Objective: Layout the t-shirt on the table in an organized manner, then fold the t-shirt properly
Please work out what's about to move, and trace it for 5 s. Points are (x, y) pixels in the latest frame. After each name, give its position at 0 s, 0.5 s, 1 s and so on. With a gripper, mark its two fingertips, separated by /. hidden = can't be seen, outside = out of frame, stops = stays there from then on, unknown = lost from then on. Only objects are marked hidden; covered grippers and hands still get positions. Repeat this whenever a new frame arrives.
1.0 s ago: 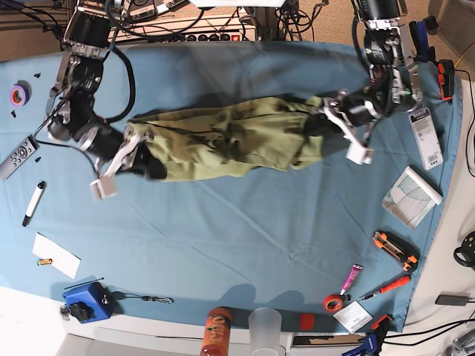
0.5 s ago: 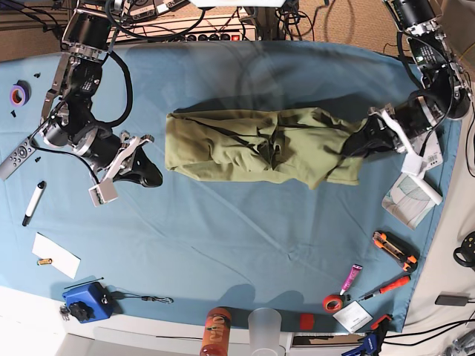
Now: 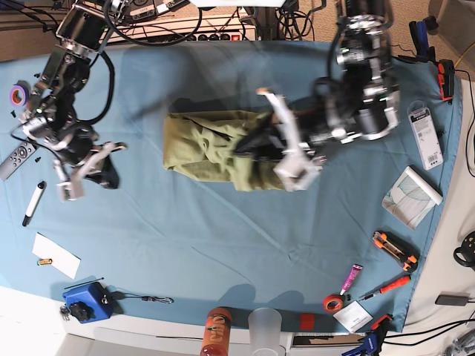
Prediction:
olive green t-shirt: (232, 148) (217, 148) (217, 148) (217, 148) (216, 146) (215, 143) (216, 142) (217, 142) (217, 142) (217, 145) (217, 146)
robot's left gripper: (241, 159)/(238, 156) (189, 152)/(186, 150) (158, 165)/(143, 145) (236, 174)/(231, 170) (215, 148)/(211, 144) (175, 121)/(172, 117) (144, 140)/(141, 135) (230, 186)/(226, 183) (202, 150)/(201, 149) (198, 155)/(197, 155) (240, 195)/(232, 189)
robot's right gripper: (120, 179)/(120, 179) (98, 176)/(97, 176) (98, 176)/(98, 176) (98, 175)/(98, 175) (98, 175)/(98, 175) (100, 176)/(99, 176) (100, 177)/(100, 177) (100, 177)/(100, 177) (103, 176)/(103, 176) (106, 174)/(106, 174) (109, 167)/(109, 167)

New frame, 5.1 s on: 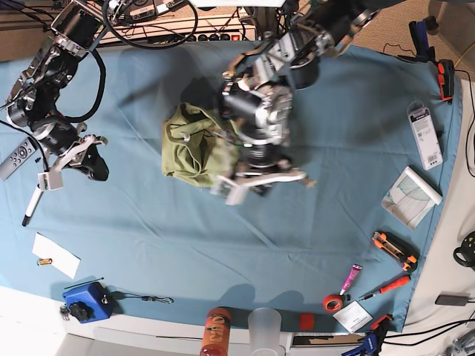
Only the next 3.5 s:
robot's left gripper: (263, 198)/(262, 197) (363, 178)/(363, 178) (398, 112)/(398, 111) (397, 31)/(397, 31) outside outside outside outside
robot's right gripper: (108, 171)/(108, 171) (106, 168)/(106, 168) (113, 117)/(113, 117) (118, 40)/(118, 40) outside outside outside outside

